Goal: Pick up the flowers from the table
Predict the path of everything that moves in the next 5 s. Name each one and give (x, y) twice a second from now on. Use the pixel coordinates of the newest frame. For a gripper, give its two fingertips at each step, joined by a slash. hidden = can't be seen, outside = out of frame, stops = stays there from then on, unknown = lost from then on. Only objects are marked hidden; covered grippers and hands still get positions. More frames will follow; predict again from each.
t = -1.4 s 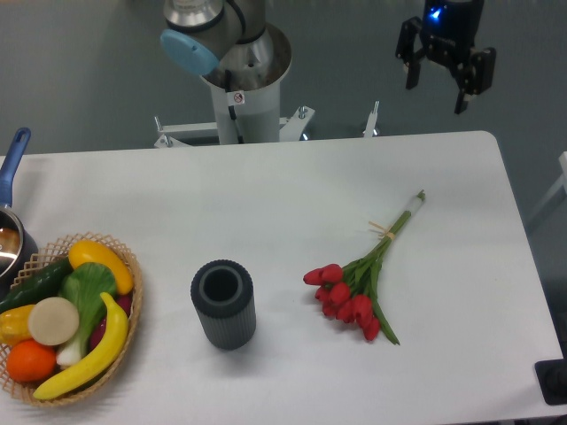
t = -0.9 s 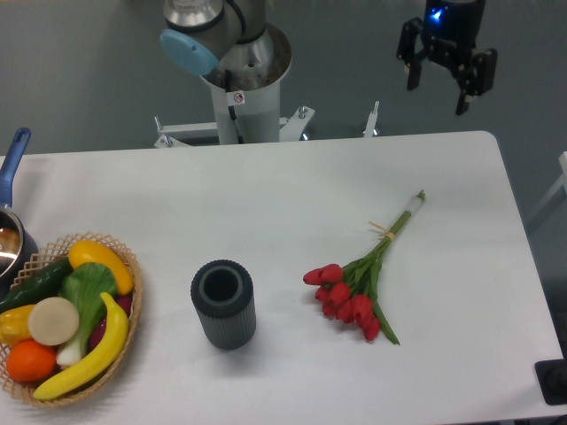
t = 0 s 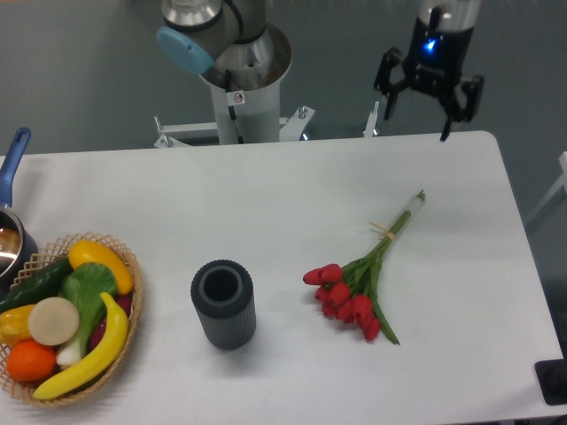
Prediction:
gripper: (440, 138)/(389, 119) (423, 175)/(373, 154) (409, 202)/(365, 177) (395, 239)/(356, 211) (394, 265)/(354, 238) (392, 274)/(353, 247) (383, 278)/(345, 251) (382, 279)/(345, 252) (379, 278)/(342, 252) (372, 277)/(346, 258) (372, 275)/(352, 262)

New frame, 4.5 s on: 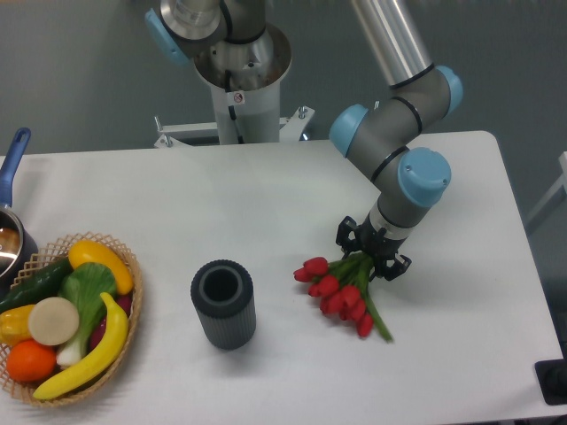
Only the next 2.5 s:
bunch of red tulips: (358, 270) (361, 270) (364, 270) (373, 254) (379, 234) (402, 206)
gripper: (372, 277)/(346, 258) (372, 275)/(352, 262) (371, 272)/(355, 263) (383, 260)/(365, 252) (390, 240)/(368, 233) (405, 216)/(380, 210)

